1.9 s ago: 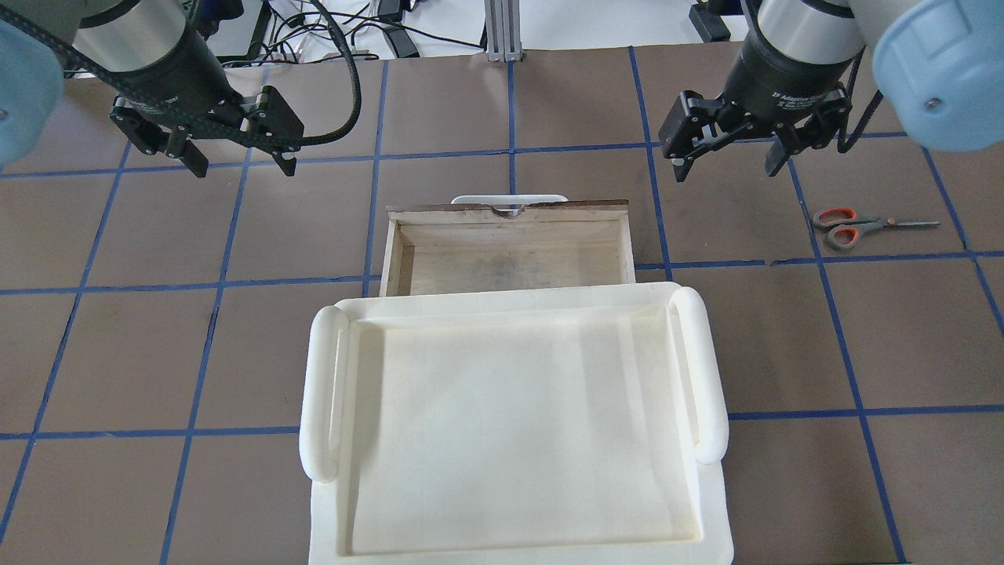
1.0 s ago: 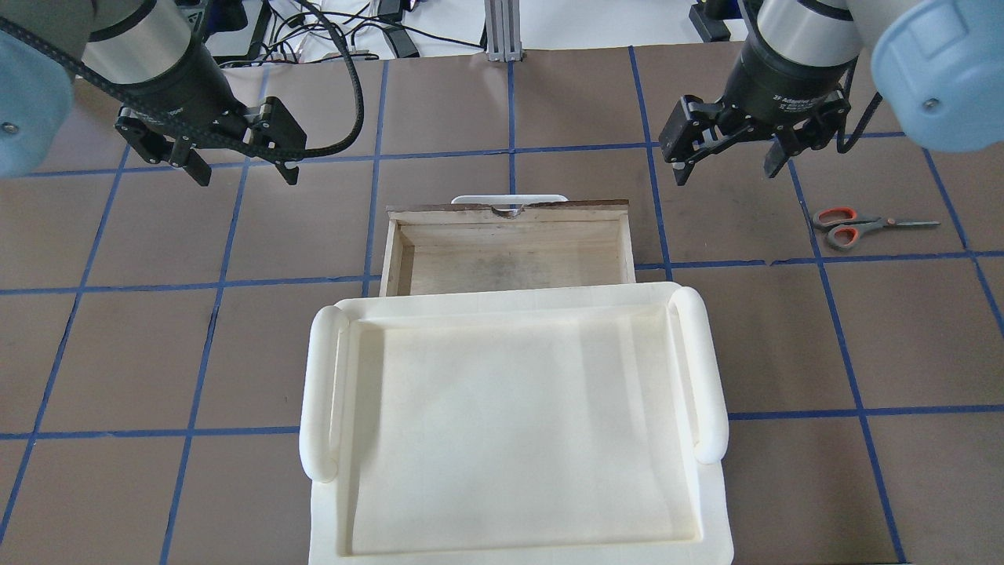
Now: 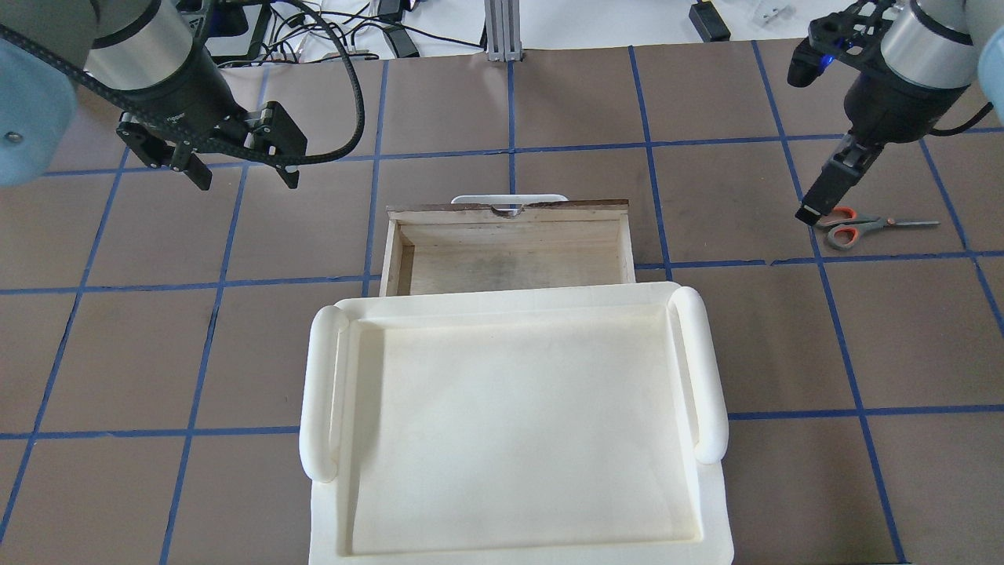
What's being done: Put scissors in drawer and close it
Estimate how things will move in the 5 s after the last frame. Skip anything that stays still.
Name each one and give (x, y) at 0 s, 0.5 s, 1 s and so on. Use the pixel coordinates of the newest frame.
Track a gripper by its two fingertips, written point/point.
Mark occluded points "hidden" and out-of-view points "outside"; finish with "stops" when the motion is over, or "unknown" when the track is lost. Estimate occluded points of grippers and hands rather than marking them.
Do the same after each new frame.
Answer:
scissors with orange and grey handles: (868, 226) (868, 226) (868, 226) (868, 226) (868, 226) (868, 226) (868, 226) (868, 227) (869, 227) (872, 224) (890, 203)
robot's right gripper: (809, 217)/(844, 171) (875, 227)/(879, 180) (903, 229)/(892, 181) (893, 234)/(880, 187) (886, 241)/(869, 195) (883, 250)/(868, 208) (887, 244)/(873, 204) (886, 241)/(873, 203) (882, 236)/(872, 209) (880, 231)/(874, 213) (900, 208)/(893, 190)

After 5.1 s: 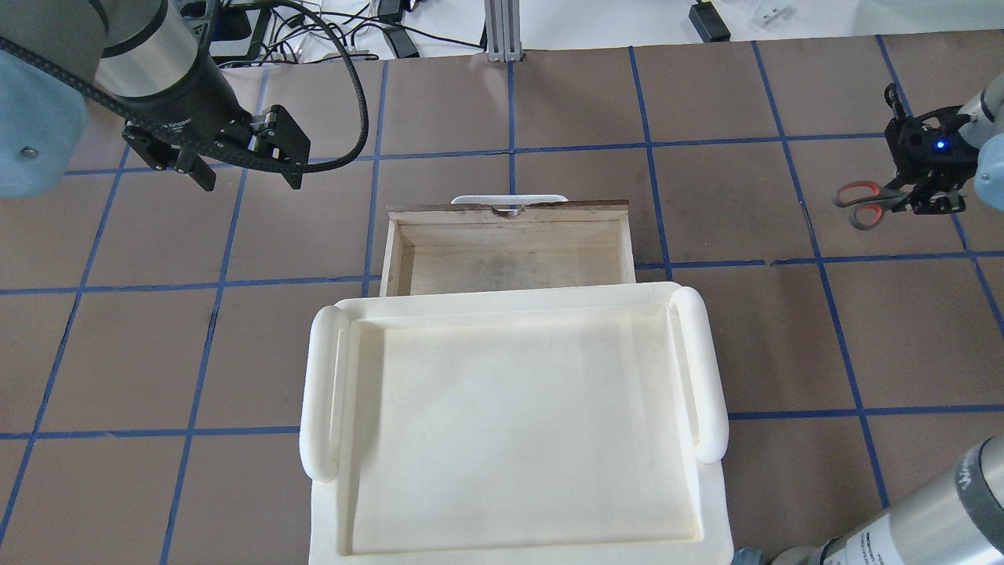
scissors with orange and grey handles: (893, 199) (882, 162) (797, 144) (684, 174) (592, 208) (534, 234) (505, 251) (503, 258) (498, 261) (494, 266) (496, 277)
robot's right gripper: (903, 204)/(896, 185) (898, 162)/(890, 142) (816, 147)/(808, 125) (694, 178)/(689, 155) (581, 225)/(580, 201) (524, 252)/(524, 230) (511, 260)/(512, 239) (512, 266)/(513, 246) (507, 268)/(508, 248) (501, 274)/(502, 253) (501, 282)/(503, 243)

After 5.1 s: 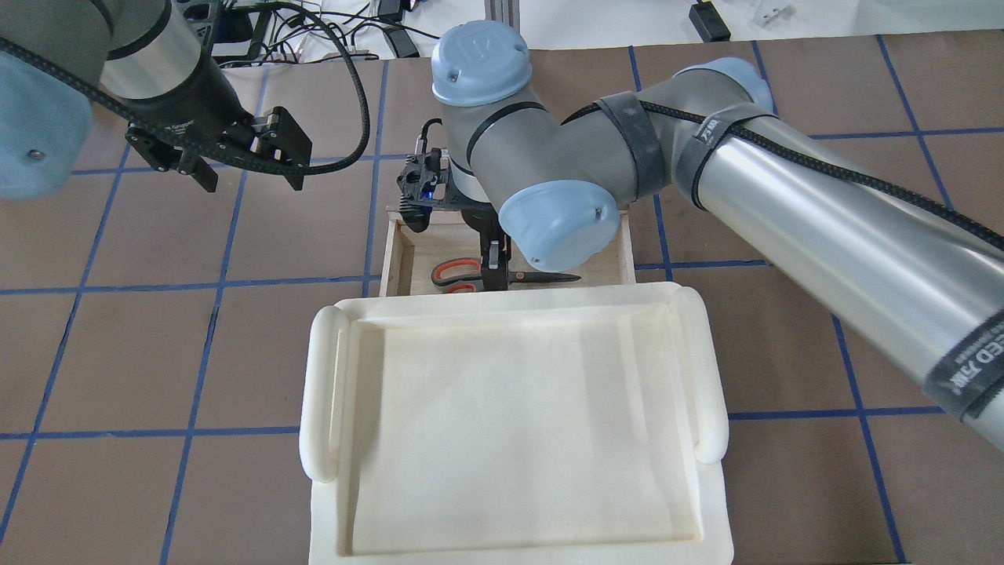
robot's left gripper: (219, 186)/(298, 184) (219, 184)/(298, 183) (224, 183)/(301, 182) (246, 161)/(320, 160) (301, 145)/(370, 142) (362, 145)/(427, 140) (412, 157)/(472, 147) (438, 181)/(494, 170) (436, 198)/(493, 188) (435, 205)/(493, 195) (432, 210)/(491, 200)
robot's right gripper: (501, 282)/(503, 238) (543, 226)/(552, 161) (678, 169)/(706, 102) (701, 156)/(763, 104) (684, 148)/(767, 123) (688, 153)/(778, 140) (690, 159)/(782, 148) stops

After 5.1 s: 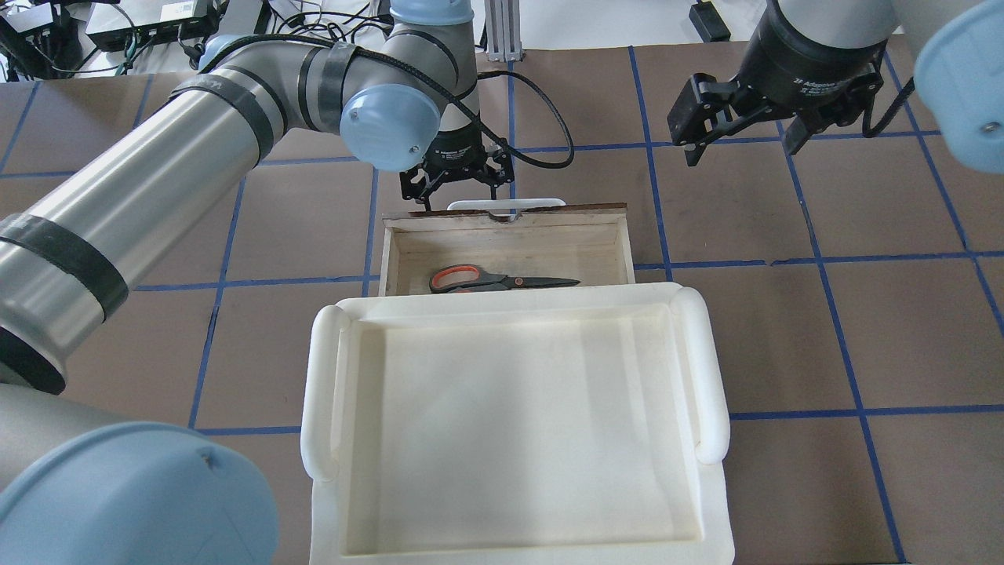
wooden drawer with white handle: (507, 261) (506, 268) (505, 275) (505, 279) (505, 283) (505, 285) (504, 293) (504, 303) (504, 317) (504, 327) (504, 335)
robot's left gripper: (432, 211)/(491, 201) (431, 218)/(491, 207) (428, 226)/(489, 215) (426, 235)/(487, 223) (426, 232)/(487, 219) (426, 240)/(486, 227) (424, 249)/(485, 236) (423, 260)/(484, 248) (419, 275)/(481, 264) (416, 290)/(478, 279) (416, 298)/(478, 286)

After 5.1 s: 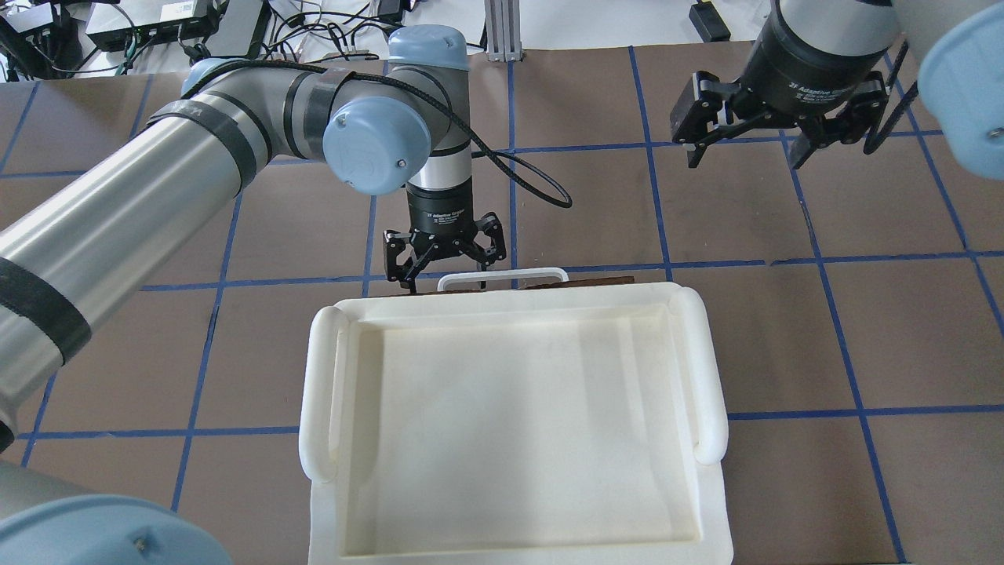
robot's left gripper: (416, 299)/(478, 287) (414, 311)/(477, 297) (410, 318)/(474, 305) (411, 325)/(474, 311) (410, 329)/(475, 315) (410, 331)/(475, 318) (410, 308)/(475, 293) (403, 221)/(472, 210) (316, 137)/(390, 128) (220, 108)/(297, 99) (188, 130)/(267, 123)

